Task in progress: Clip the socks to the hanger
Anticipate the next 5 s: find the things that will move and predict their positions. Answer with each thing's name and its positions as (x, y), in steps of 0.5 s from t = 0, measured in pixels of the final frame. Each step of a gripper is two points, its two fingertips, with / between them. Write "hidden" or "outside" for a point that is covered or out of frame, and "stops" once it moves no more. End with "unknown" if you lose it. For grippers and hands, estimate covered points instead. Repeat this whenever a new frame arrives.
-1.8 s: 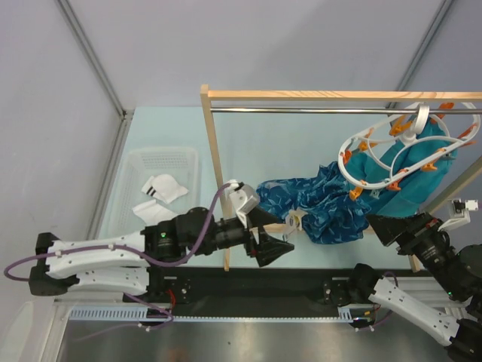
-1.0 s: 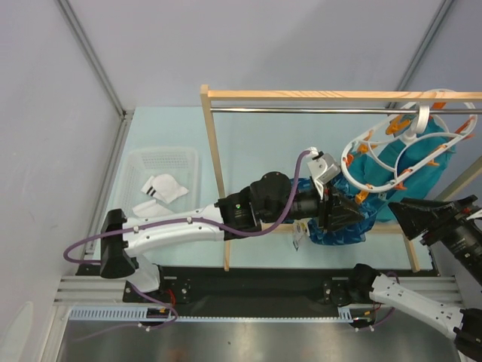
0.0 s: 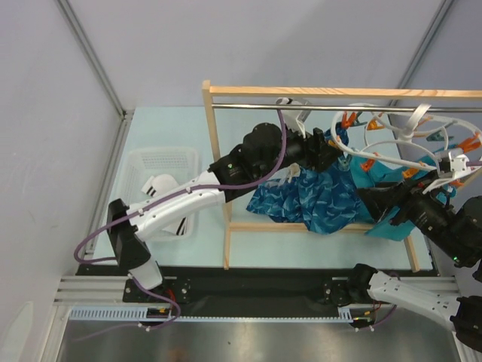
robot's left gripper: (324, 142)/(342, 152) (320, 138)/(338, 149) (305, 149)/(321, 164) (336, 202)/(340, 215) (348, 193)/(360, 209) (346, 176)/(364, 195) (333, 170)/(349, 189) (331, 165)/(345, 191) (342, 166)/(356, 194) (345, 162)/(361, 183) (353, 167)/(360, 175)
robot's right gripper: (359, 189)/(377, 183) (364, 178)/(385, 176) (358, 172)/(379, 171) (359, 171)/(375, 170) (356, 172)/(371, 170) (361, 175)/(375, 173) (359, 176)/(373, 173) (356, 177)/(370, 175) stops

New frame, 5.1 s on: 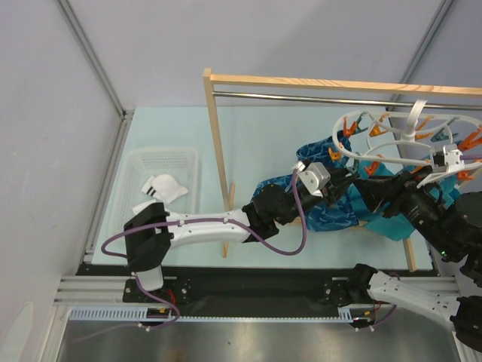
white round clip hanger: (410, 139) (409, 139) (406, 139) (405, 138) (404, 137) (402, 135) (399, 133) (398, 132) (401, 134) stops
teal cloth: (398, 193) (398, 193) (395, 194) (396, 192) (396, 190) (396, 188) (396, 186) (396, 184) stops
robot's left gripper: (354, 168)/(358, 174) (354, 169)/(357, 173) (349, 176)/(352, 179) (346, 180)/(349, 183) (346, 181)/(349, 184) (346, 181)/(349, 185) (346, 181)/(349, 184) (322, 176)/(336, 195) (227, 172)/(240, 179) (155, 190)/(174, 178) (132, 201)/(142, 187)
robot's right gripper: (356, 179)/(370, 176) (352, 176)/(366, 173) (344, 173)/(358, 169) (339, 171)/(353, 169) (346, 170)/(361, 167) (338, 170)/(354, 167) (336, 168)/(347, 166) (344, 164)/(346, 164) (348, 166)/(350, 166) (349, 167)/(351, 167) (350, 170)/(352, 170)

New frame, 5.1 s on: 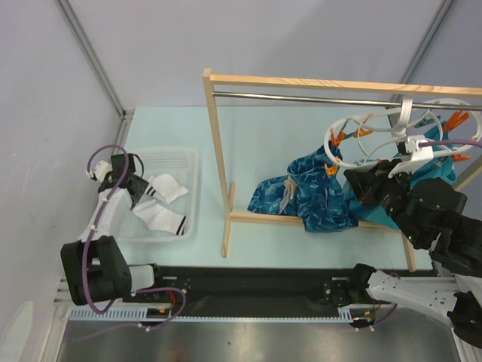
white sock with black stripes: (165, 189) (165, 189) (165, 189) (165, 188) (166, 186) (166, 186) (166, 186) (166, 186) (165, 182) (163, 171) (161, 161)
robot's left gripper: (132, 202)/(140, 189) (141, 202)/(145, 194) (141, 198)/(146, 190) (142, 199)/(147, 189) (145, 191)/(145, 191) (146, 175)/(146, 175) (144, 193)/(151, 178) (146, 195)/(149, 183) (147, 186)/(147, 186) (139, 171)/(139, 171) (153, 146)/(153, 146)

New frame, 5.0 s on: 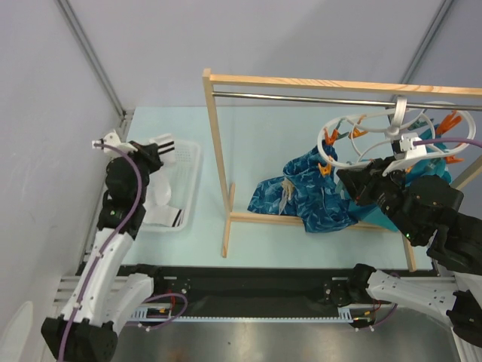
white sock with black stripes: (160, 160) (190, 182) (251, 230) (297, 217) (309, 210) (309, 207) (312, 207) (312, 209) (316, 207) (316, 200) (312, 179)
white round clip hanger: (396, 135) (392, 135) (389, 135) (384, 136) stops
blue patterned shorts: (307, 192) (307, 192) (306, 192) (305, 192) (304, 192) (304, 192) (305, 192) (305, 192) (303, 191) (301, 189) (301, 184)
robot's left gripper: (154, 144)/(154, 144) (183, 165)/(183, 165) (253, 213)/(253, 213) (308, 203)/(308, 203) (318, 190)/(318, 190) (319, 186)/(319, 186) (323, 186)/(323, 186) (315, 177)/(320, 187) (328, 215)/(332, 227) (358, 228)/(370, 243) (311, 188)/(324, 196)
robot's right gripper: (342, 170)/(344, 170) (339, 171)/(341, 170) (336, 172)/(338, 171) (332, 172)/(334, 172) (331, 173)/(333, 172) (332, 174)/(334, 173) (329, 176)/(338, 173) (325, 180)/(349, 173) (333, 196)/(357, 187) (392, 197)/(408, 189) (380, 192)/(402, 188)

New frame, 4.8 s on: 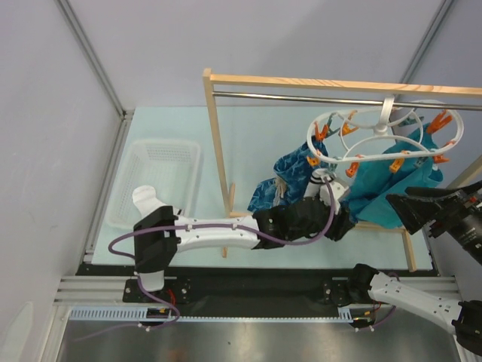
white sock with black stripes: (317, 191) (306, 165) (303, 156) (307, 183) (326, 203) (324, 198) (322, 193) (309, 176) (296, 143) (289, 128) (287, 139)
white round clip hanger: (385, 134) (383, 137) (383, 138) (385, 138) (385, 136) (385, 135) (382, 133) (379, 134) (371, 133) (360, 126) (354, 125)
blue patterned shorts: (299, 187) (302, 182) (304, 180) (302, 183) (302, 187) (299, 184) (297, 180) (299, 177) (299, 169) (292, 158) (292, 157)
teal cloth: (393, 180) (388, 192) (386, 197) (387, 194) (392, 185) (393, 184) (392, 185) (387, 191) (378, 202) (370, 203) (368, 202)
robot's left gripper: (342, 213)/(354, 223) (293, 169)/(306, 176) (300, 164)/(312, 171) (294, 185)/(302, 192) (306, 223)/(305, 230) (368, 222)/(372, 243) (380, 207)/(395, 224) (320, 197)/(335, 206) (302, 167)/(316, 176) (289, 138)/(302, 147) (295, 177)/(305, 186)
robot's right gripper: (389, 194)/(407, 188) (374, 192)/(396, 188) (360, 188)/(382, 184) (361, 188)/(382, 184) (366, 189)/(384, 185) (388, 180)/(405, 177) (400, 177)/(418, 176) (380, 180)/(401, 181) (367, 180)/(386, 179) (356, 180)/(375, 178) (356, 180)/(375, 179)

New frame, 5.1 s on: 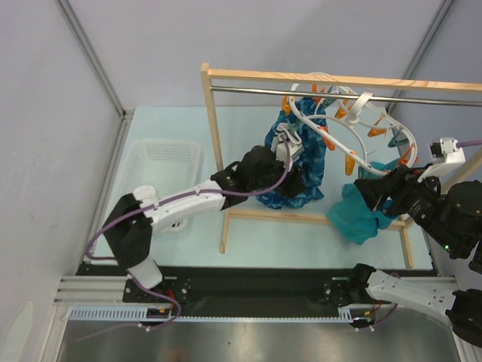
white sock with black stripes: (287, 143) (301, 175) (302, 180) (301, 179) (301, 179) (301, 179) (301, 179) (302, 181) (302, 183) (302, 183) (298, 188)
white round clip hanger: (353, 126) (365, 133) stops
blue patterned shorts: (293, 158) (294, 168) (291, 169) (288, 169) stops
teal cloth: (368, 202) (377, 193) stops
robot's left gripper: (296, 177)/(306, 187) (303, 198)/(309, 210) (339, 193)/(345, 211) (351, 180)/(362, 198) (359, 167)/(369, 181) (364, 164)/(371, 174) (370, 167)/(373, 172) (369, 172)/(372, 177) (368, 178)/(371, 182) stops
robot's right gripper: (357, 180)/(376, 179) (361, 179)/(380, 177) (361, 179)/(380, 177) (364, 180)/(383, 178) (370, 181)/(388, 179) (369, 181)/(388, 179) (373, 182)/(391, 180) (382, 186)/(395, 183) (352, 177)/(366, 173) (359, 174)/(375, 171) (355, 169)/(371, 167)

